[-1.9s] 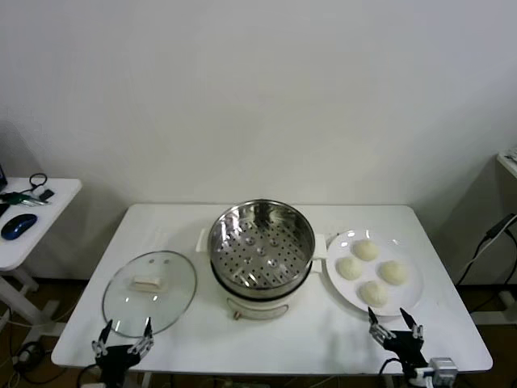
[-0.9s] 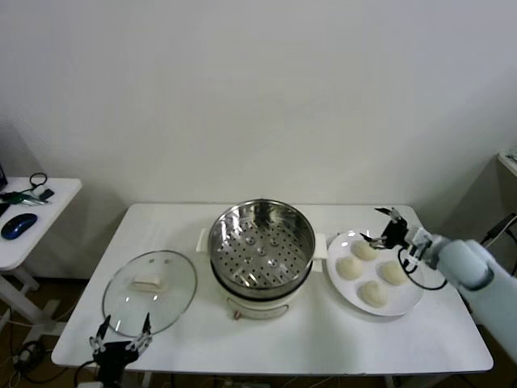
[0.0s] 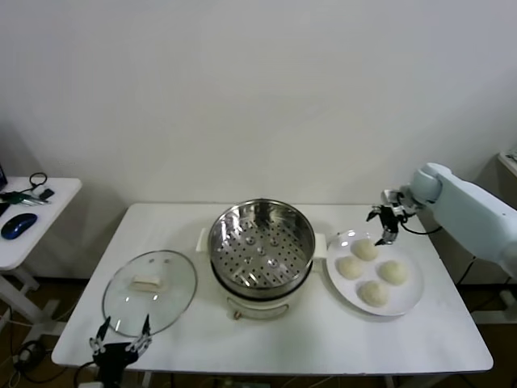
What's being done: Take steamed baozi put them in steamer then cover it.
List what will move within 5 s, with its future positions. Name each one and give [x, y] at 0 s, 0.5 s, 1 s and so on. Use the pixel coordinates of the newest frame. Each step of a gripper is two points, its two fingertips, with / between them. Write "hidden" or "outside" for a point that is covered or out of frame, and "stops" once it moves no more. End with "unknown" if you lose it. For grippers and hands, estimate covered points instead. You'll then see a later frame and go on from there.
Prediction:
white baozi: [365, 250] [365, 250] [365, 250] [365, 230] [364, 211] [296, 186] [270, 223] [266, 226] stops
robot's left gripper: [111, 315]/[149, 312] [112, 317]/[149, 314] [114, 318]/[151, 315] [114, 317]/[152, 314] [116, 314]/[153, 312] [113, 311]/[150, 309] [111, 313]/[149, 312] [111, 314]/[149, 312] [111, 313]/[149, 310] [115, 309]/[152, 307] [113, 302]/[151, 300]
robot's right gripper: [371, 226]/[379, 251] [371, 237]/[378, 261] [366, 240]/[372, 262] [368, 237]/[375, 257] [349, 188]/[361, 208] [276, 193]/[300, 206] [257, 225]/[282, 233] [255, 227]/[279, 233] [258, 218]/[286, 227] [317, 199]/[338, 223] [364, 231]/[374, 257]

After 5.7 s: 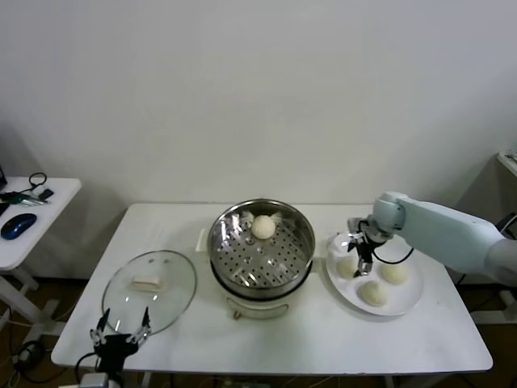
white baozi: [350, 268] [349, 264] [338, 238] [305, 214] [259, 233] [236, 245] stops
robot's right gripper: [352, 254]/[358, 279] [351, 259]/[354, 276] [345, 226]/[349, 243] [286, 199]/[290, 218] [245, 228]/[250, 247] [238, 235]/[243, 256] [255, 213]/[264, 240] [345, 227]/[356, 255] [378, 267]/[387, 297] [375, 278]/[381, 306] [373, 285]/[378, 303]

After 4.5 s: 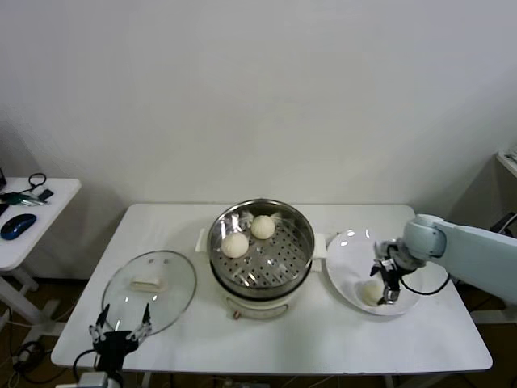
white baozi: [374, 293] [372, 291] [362, 231] [315, 248] [269, 266] [261, 274] stops
robot's right gripper: [375, 278]/[381, 306] [373, 285]/[378, 303] [353, 216]/[363, 232] [271, 215]/[290, 225] [252, 263]/[274, 266] [250, 276]/[276, 278] [251, 253]/[283, 260] [322, 201]/[343, 225] [381, 231]/[392, 257] [390, 252]/[400, 278] [392, 261]/[401, 285]

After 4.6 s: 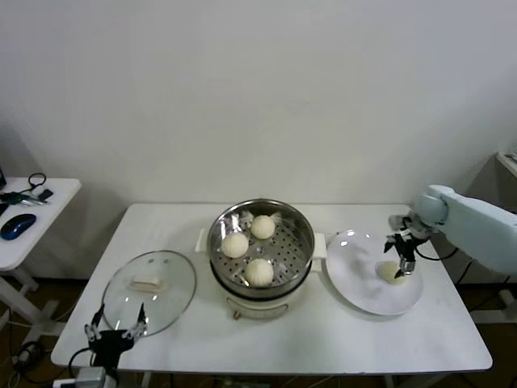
white baozi: [393, 272] [390, 260] [387, 248] [355, 240] [305, 234] [284, 240] [283, 245] stops
robot's left gripper: [105, 302]/[144, 301] [105, 303]/[144, 301] [107, 301]/[145, 299] [110, 296]/[148, 296] [106, 297]/[145, 296] [104, 297]/[143, 296] [103, 297]/[142, 295] [96, 294]/[136, 292] [88, 282]/[129, 280] [81, 273]/[123, 272] [69, 274]/[109, 279]
robot's right gripper: [390, 255]/[400, 280] [393, 262]/[401, 285] [394, 254]/[402, 275] [341, 206]/[351, 229] [288, 215]/[299, 238] [284, 234]/[295, 256] [279, 232]/[292, 259] [274, 189]/[277, 218] [323, 147]/[304, 170] [383, 189]/[355, 202] [395, 274]/[364, 281]

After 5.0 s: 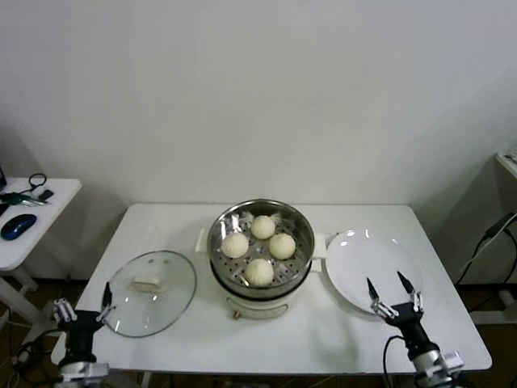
glass lid with white handle: [149, 293] [149, 293] [149, 293] [149, 293] [149, 293] [145, 291] [126, 274] [129, 247] [173, 232] [232, 226] [265, 237]
robot's left gripper: [69, 274]/[109, 279] [101, 281]/[121, 294] [128, 275]/[140, 289] [136, 265]/[144, 280] [140, 268]/[144, 276] [142, 272]/[143, 273] [121, 255]/[122, 256] [106, 223]/[107, 224] [152, 205]/[154, 207] [216, 197]/[217, 199] [257, 207]/[257, 209]
robot's right gripper: [395, 274]/[364, 281] [395, 291]/[363, 295] [399, 296]/[367, 300] [401, 297]/[368, 300] [401, 294]/[368, 298] [398, 292]/[366, 296] [397, 287]/[364, 293] [392, 286]/[360, 292] [394, 287]/[362, 293] [404, 289]/[371, 294] [412, 289]/[380, 294]

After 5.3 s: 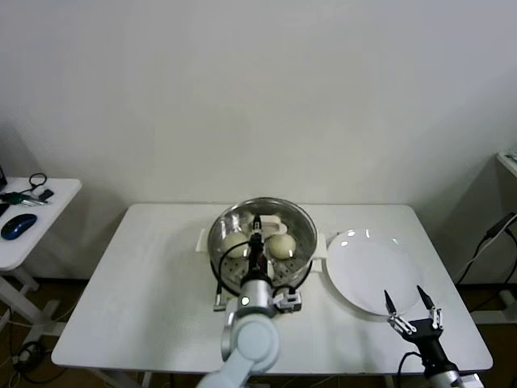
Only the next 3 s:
robot's left gripper: [259, 212]/[259, 214] [255, 216]/[255, 218] [252, 214]/[253, 223] [252, 209]/[261, 232] [167, 198]/[199, 216] [112, 251]/[150, 256] [105, 287]/[142, 284]

